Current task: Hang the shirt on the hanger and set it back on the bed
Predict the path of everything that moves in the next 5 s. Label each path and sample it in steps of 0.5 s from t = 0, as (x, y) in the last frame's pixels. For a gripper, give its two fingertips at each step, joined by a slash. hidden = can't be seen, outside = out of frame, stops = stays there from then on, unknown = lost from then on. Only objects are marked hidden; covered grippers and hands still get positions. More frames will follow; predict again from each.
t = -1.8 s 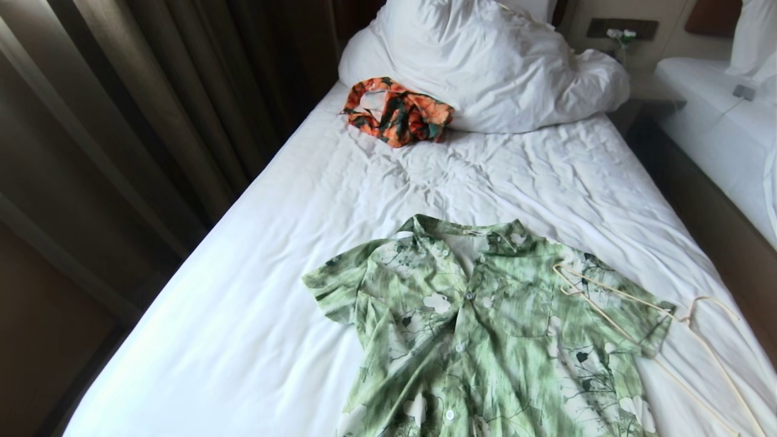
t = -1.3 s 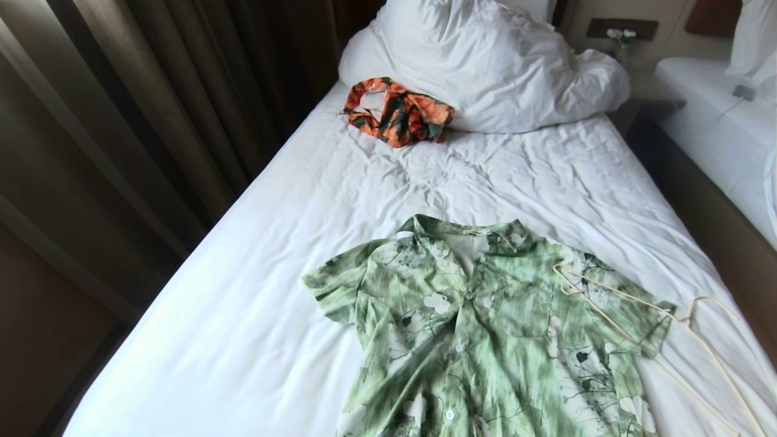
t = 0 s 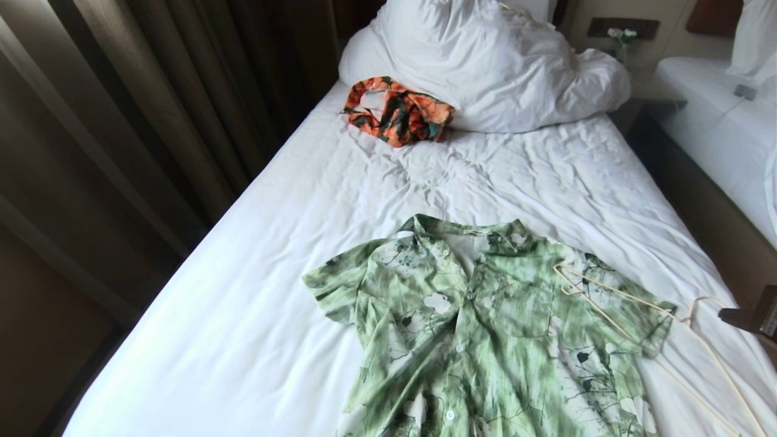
cream wire hanger: (680, 351) (680, 351) (680, 351) (680, 351) (675, 350) (673, 350) (673, 350) (676, 346) (681, 339) (689, 324) (691, 291)
robot's right gripper: (723, 315)/(724, 316) (731, 345)/(732, 346) (742, 366)/(751, 375) (721, 358)/(745, 384) (709, 349)/(723, 378) (700, 358)/(711, 382) (689, 356)/(695, 377) (686, 359)/(691, 372) (696, 359)/(697, 360) (719, 336)/(719, 337) (739, 300)/(740, 300)

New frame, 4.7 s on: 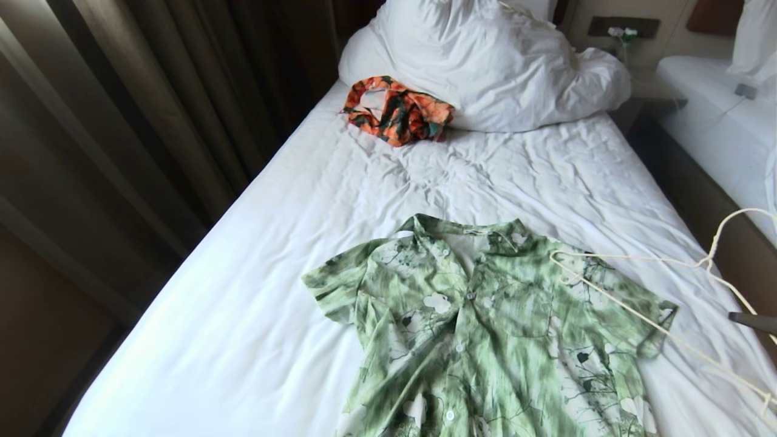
cream wire hanger: (694, 308) (688, 275) (666, 264) (640, 259) (656, 257) (692, 256) (712, 251) (723, 244) stops
robot's left gripper: outside outside outside outside outside outside outside (138, 408)/(139, 409) (303, 281)/(303, 281) (424, 247)/(425, 248) (455, 242)/(461, 242)
robot's right gripper: (729, 319)/(729, 319) (735, 287)/(736, 287) (727, 262)/(727, 261) (683, 259)/(682, 258) (685, 281)/(684, 280) (747, 280)/(746, 279) outside/(776, 272) outside (776, 262)/(776, 262) stops

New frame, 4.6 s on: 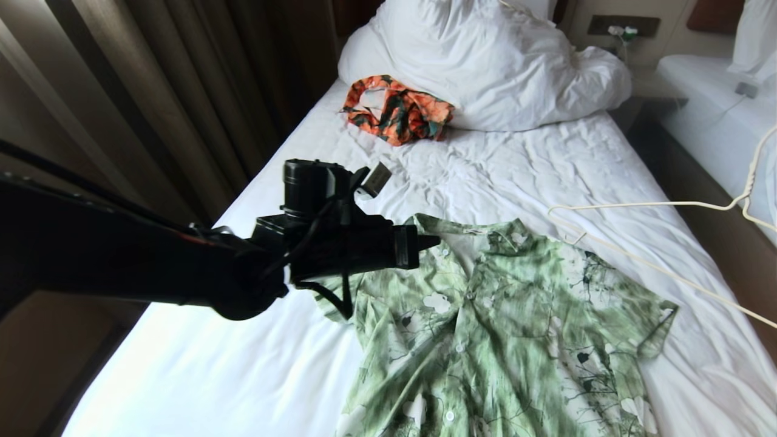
cream wire hanger: (727, 244) (725, 247) (723, 249) (720, 252) (716, 252) (706, 252) (679, 251) (609, 247) (549, 241) (512, 237) (504, 226)
robot's left gripper: (436, 243)/(437, 243) (449, 241)/(462, 242) (419, 231)/(453, 231) (409, 227)/(449, 230) (407, 227)/(449, 231) (414, 227)/(439, 229) (426, 222)/(426, 222) (415, 210)/(415, 210) (414, 197)/(415, 197) (435, 187)/(436, 187) (516, 189)/(517, 189)
robot's right gripper: outside/(776, 260) (774, 262)/(773, 262) (771, 266)/(770, 265) (770, 266)/(769, 265) (766, 268)/(766, 268) (765, 268)/(764, 268) (734, 259)/(733, 259) (649, 250)/(648, 249) (592, 236)/(591, 235) (553, 237)/(552, 236) (551, 227)/(550, 227)

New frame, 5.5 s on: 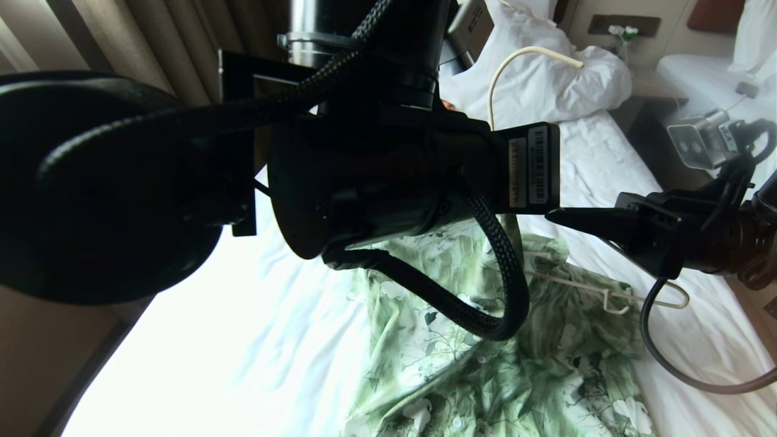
green floral shirt: (489, 319) (483, 317) (478, 317) (478, 319) (475, 320) (458, 324) (447, 336) (443, 340) stops
cream wire hanger: (498, 212) (480, 214) (471, 215) (473, 218) (469, 215) (451, 219) (435, 248) (427, 257) (425, 259) (422, 261) (419, 265)
robot's left gripper: (525, 173)/(527, 173) (556, 199)/(558, 199) (522, 243)/(594, 256) (498, 284)/(603, 314) (455, 325)/(532, 356) (303, 314)/(304, 314) (197, 265)/(198, 266) (246, 219)/(292, 242) (245, 179)/(294, 234) (275, 176)/(320, 252) (327, 190)/(372, 265)
robot's right gripper: (544, 215)/(544, 214) (529, 225)/(528, 224) (521, 230)/(520, 229) (512, 231)/(512, 230) (515, 218)/(515, 217) (497, 220)/(496, 219) (488, 253)/(487, 252) (482, 264)/(481, 262) (479, 264)/(478, 263) (477, 266)/(476, 264) (475, 271)/(474, 270)

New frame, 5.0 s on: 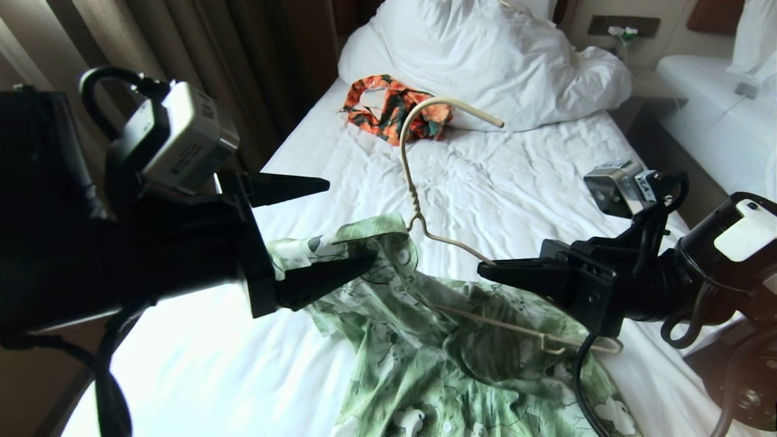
green floral shirt: (439, 344) (437, 344) (435, 345) (433, 347) (431, 348) (429, 350) (425, 350) (413, 344) (399, 338) (387, 333) (384, 341)
cream wire hanger: (419, 265) (414, 264) (413, 268) (413, 273) (413, 278) (410, 280) (410, 283) (395, 252) (377, 217) (364, 189) (376, 203)
robot's left gripper: (327, 190)/(372, 265) (354, 219)/(395, 293) (365, 213)/(408, 284) (374, 222)/(407, 276) (386, 243)/(391, 252) (384, 240)/(390, 249) (379, 233)/(386, 242) (379, 230)/(386, 239) (365, 208)/(373, 216) (356, 190)/(360, 193) (370, 203)/(375, 207)
robot's right gripper: (475, 271)/(474, 270) (470, 271)/(469, 269) (468, 267)/(467, 266) (469, 267)/(468, 265) (471, 264)/(470, 262) (468, 273)/(467, 271) (470, 272)/(469, 270) (496, 288)/(479, 256) (550, 237)/(534, 222) (570, 225)/(583, 231) (618, 262)/(650, 267)

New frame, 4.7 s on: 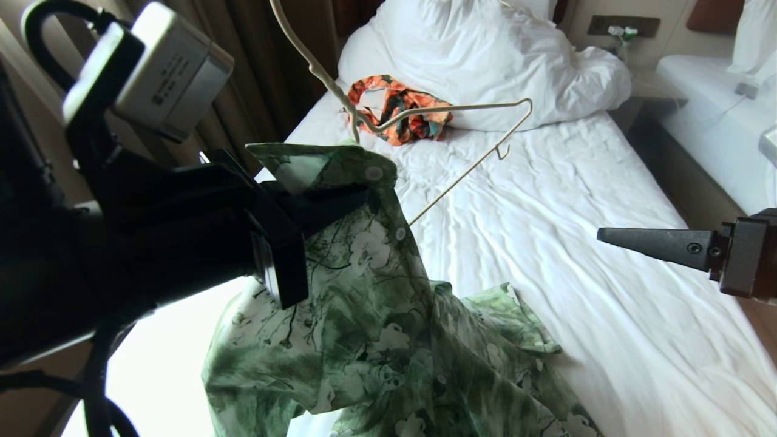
green floral shirt: (385, 335) (384, 345) (391, 353) (420, 375) (446, 394) (457, 397) (460, 400) (459, 402) stops
cream wire hanger: (367, 188) (383, 214) (388, 226) (396, 289) (407, 349) (434, 386) (437, 401) (431, 408) (428, 416) (427, 424) (427, 426)
robot's left gripper: (360, 190)/(365, 194) (376, 221)/(381, 225) (383, 233)/(388, 237) (385, 308)/(389, 312) (394, 363)/(397, 367) (422, 406)/(426, 410) (420, 420)/(424, 424) (415, 429)/(418, 434) outside outside outside
robot's right gripper: (595, 236)/(621, 243) (616, 277)/(651, 282) (585, 303)/(598, 303) (574, 327)/(575, 327) (546, 250)/(547, 250) (496, 235)/(496, 235) (417, 272)/(420, 272) (372, 315)/(409, 327) (361, 332)/(412, 349) (361, 327)/(419, 347) (355, 333)/(417, 353)

